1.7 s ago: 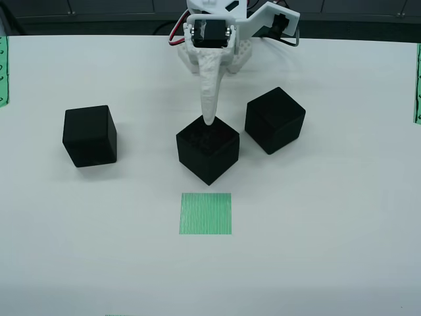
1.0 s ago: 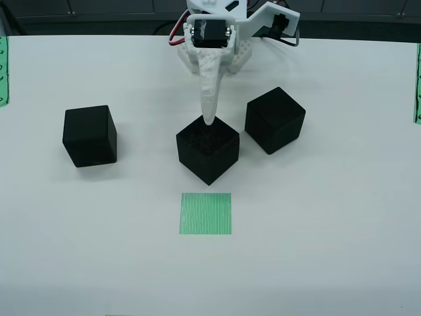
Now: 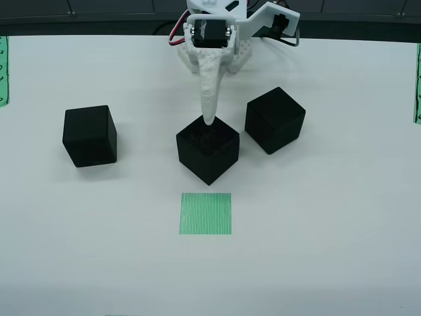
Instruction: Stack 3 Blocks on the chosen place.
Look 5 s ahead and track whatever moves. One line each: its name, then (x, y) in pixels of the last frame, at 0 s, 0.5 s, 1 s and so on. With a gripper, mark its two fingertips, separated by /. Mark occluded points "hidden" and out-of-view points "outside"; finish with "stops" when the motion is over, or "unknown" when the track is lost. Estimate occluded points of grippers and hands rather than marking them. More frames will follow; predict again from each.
black cube: (208, 147) (208, 147) (208, 147) (208, 147) (208, 147) (208, 147) (208, 147) (208, 149) (207, 152) (203, 160) (196, 175)
white robot gripper: (209, 120)/(209, 124) (202, 117)/(201, 121) (195, 114)/(194, 118) (189, 112)/(191, 117) (187, 114)/(207, 129) (186, 117)/(222, 140) (187, 121)/(228, 147) (189, 126)/(230, 154) (190, 129)/(227, 159) (191, 138)/(219, 169) (190, 153)/(203, 188)

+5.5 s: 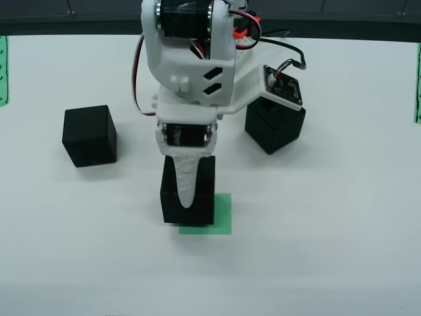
black cube: (188, 190) (192, 193) (195, 197) (199, 199) (202, 200) stops
white robot gripper: (188, 169)/(187, 207) (192, 172)/(191, 211) (196, 176)/(194, 214) (199, 178)/(198, 217) (203, 179)/(202, 218) (205, 179)/(204, 222) (219, 159)/(232, 204) (238, 127)/(272, 162) (255, 96)/(307, 114) (245, 95)/(303, 102) (244, 99)/(300, 107)

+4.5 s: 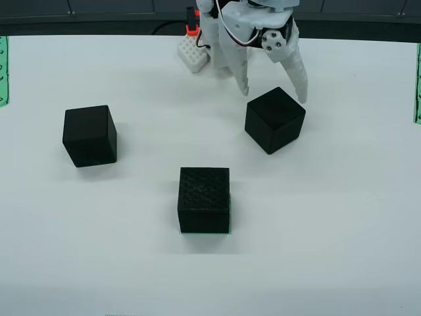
black cube: (275, 120) (275, 120) (275, 120) (275, 120) (279, 122) (282, 123) (283, 124) (280, 125) (275, 126) (274, 126) (258, 132)
white robot gripper: (245, 95)/(303, 102) (244, 99)/(300, 107) (243, 104)/(298, 112) (244, 108)/(298, 116) (249, 113)/(302, 122) (254, 117)/(304, 127) (258, 119)/(305, 133) (253, 118)/(299, 133) (247, 117)/(292, 132) (244, 115)/(291, 132) (231, 113)/(256, 138)

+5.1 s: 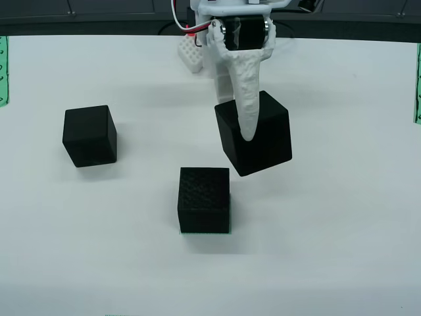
black cube: (254, 133) (218, 152) (200, 167) (197, 168) stops
white robot gripper: (228, 113)/(248, 140) (202, 131)/(204, 166) (186, 146)/(182, 186) (185, 148)/(181, 188) (185, 147)/(182, 188) (187, 148)/(187, 194) (187, 149)/(189, 197) (165, 134)/(178, 175) (138, 116)/(165, 148) (111, 97)/(152, 120) (111, 99)/(130, 125)

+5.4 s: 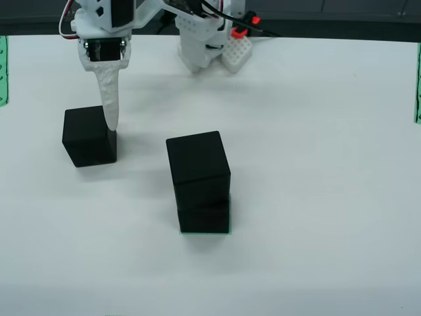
black cube: (90, 136) (90, 136) (90, 136) (88, 138) (85, 131) (116, 101) (148, 92) (173, 113) (190, 124) (189, 128) (186, 130)
white robot gripper: (112, 100)/(112, 130) (87, 110)/(81, 150) (89, 120)/(96, 163) (85, 124)/(89, 163) (87, 115)/(88, 147) (106, 89)/(139, 109) (124, 83)/(187, 94) (144, 106)/(215, 113) (158, 120)/(231, 124) (157, 123)/(231, 127) (154, 125)/(227, 131)

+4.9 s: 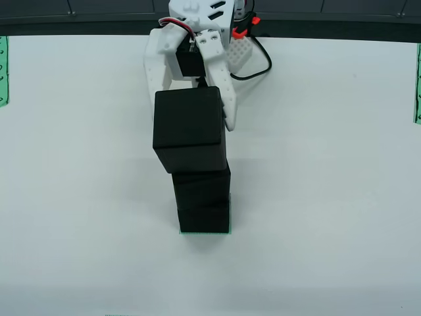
white robot gripper: (157, 125)/(231, 130) (155, 127)/(227, 132) (161, 128)/(233, 133) (164, 129)/(235, 132) (157, 122)/(240, 122) (151, 74)/(232, 74) (166, 49)/(204, 39) (183, 72)/(189, 62) (191, 105)/(191, 107) (201, 118)/(199, 122) (203, 119)/(202, 124)

